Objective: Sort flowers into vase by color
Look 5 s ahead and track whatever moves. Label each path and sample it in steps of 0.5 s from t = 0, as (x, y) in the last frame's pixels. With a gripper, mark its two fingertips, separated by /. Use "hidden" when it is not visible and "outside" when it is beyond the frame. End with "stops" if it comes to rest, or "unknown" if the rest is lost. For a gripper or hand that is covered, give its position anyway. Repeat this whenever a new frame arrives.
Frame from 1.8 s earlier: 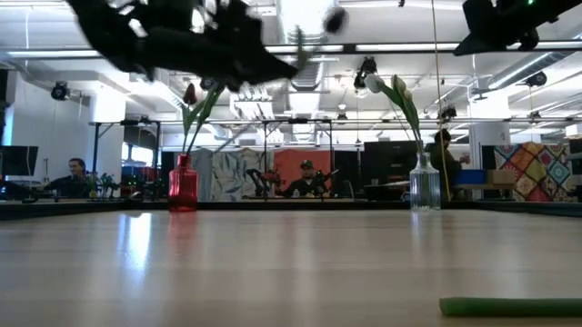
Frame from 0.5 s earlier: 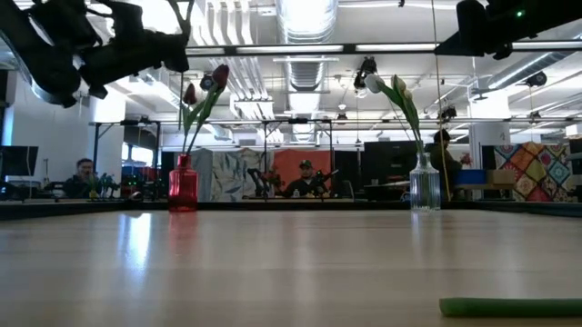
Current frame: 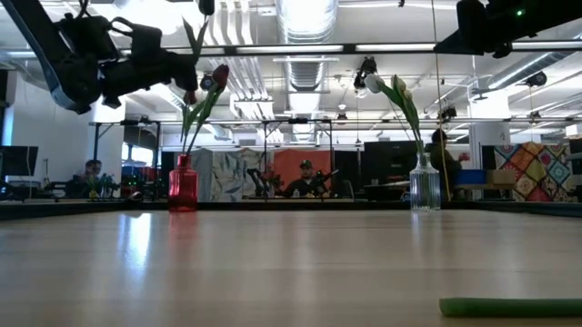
dark red tulip: (191, 71) (195, 84) (200, 97) (200, 106) (191, 101) (189, 118) (184, 129) (177, 127) (174, 127) (171, 128) (169, 129)
robot's left gripper: (197, 57)/(197, 57) (201, 70)/(201, 70) (206, 81)/(206, 81) (207, 88)/(207, 88) (194, 88)/(194, 88) (187, 98)/(192, 100) (176, 93)/(184, 97) (168, 86)/(174, 89) (168, 87)/(171, 89) (155, 76)/(157, 77) (160, 67)/(158, 67)
robot's right gripper: (430, 56)/(430, 56) (428, 53)/(428, 53) (428, 51)/(428, 51) (426, 50)/(426, 50) (426, 49)/(426, 49) (426, 48)/(426, 48) (423, 45)/(423, 45) (420, 45)/(420, 45) (419, 39)/(419, 39) (409, 34)/(409, 34) (403, 36)/(403, 36)

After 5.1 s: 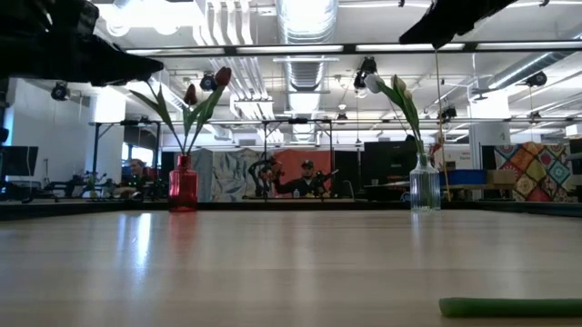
white tulip: (537, 307) (537, 307) (537, 307) (535, 302) (533, 295) (507, 261) (444, 186) (389, 186) (335, 205) (319, 223) (315, 223)
robot's left gripper: (162, 67)/(160, 66) (174, 70)/(173, 69) (185, 76)/(183, 76) (186, 79)/(184, 78) (188, 94)/(186, 93) (190, 99)/(189, 97) (217, 102)/(215, 99) (244, 128)/(243, 126) (247, 130)/(246, 128) (247, 130)/(246, 128) (245, 135)/(244, 133)
robot's right gripper: (402, 40)/(402, 40) (443, 86)/(443, 86) outside outside outside outside (530, 156)/(529, 156) (394, 180)/(393, 180) (380, 183)/(371, 178) (380, 153)/(385, 147) (351, 189)/(369, 191)

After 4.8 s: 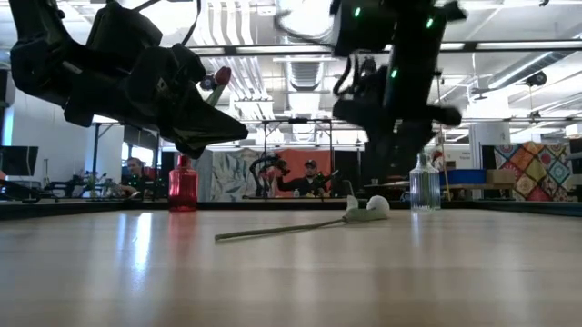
white tulip: (317, 223) (312, 223) (316, 220) (352, 211) (388, 161) (382, 56) (402, 56) (423, 56) (426, 66) (423, 76) (419, 89)
robot's left gripper: (246, 132)/(245, 130) (244, 136)/(243, 134) (244, 136)/(243, 134) (244, 136)/(243, 134) (246, 132)/(245, 130) (248, 124)/(248, 122) (249, 121)/(248, 119) (250, 119)/(249, 117) (248, 112)/(247, 110) (224, 99)/(222, 98) (199, 102)/(198, 101)
robot's right gripper: (379, 172)/(396, 170) (362, 207)/(382, 209) (342, 203)/(359, 206) (352, 213)/(354, 214) (325, 145)/(325, 145) (360, 18)/(360, 18) outside outside (422, 20)/(422, 20) (420, 27)/(420, 27) (412, 40)/(412, 40)

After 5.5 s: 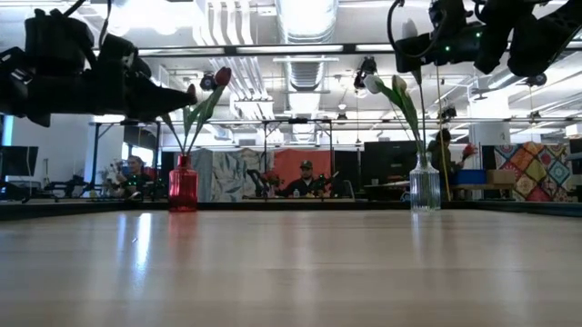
white tulip: (420, 95) (420, 109) (417, 129) (415, 133) stops
robot's left gripper: (195, 100)/(194, 100) (181, 95)/(180, 94) (170, 97)/(169, 96) (163, 91)/(162, 90) (157, 91)/(156, 91) (157, 88)/(156, 87) (157, 83)/(156, 82) (158, 93)/(158, 92) (159, 97)/(159, 96) (159, 103)/(159, 102) (161, 106)/(161, 105)
robot's right gripper: (412, 46)/(413, 46) (413, 57)/(421, 54) (411, 82)/(424, 77) (405, 82)/(420, 77) (424, 64)/(435, 61) (396, 69)/(396, 69) (417, 100)/(417, 100) (421, 97)/(421, 97) (445, 82)/(445, 82) (444, 90)/(444, 90) (443, 92)/(443, 92)

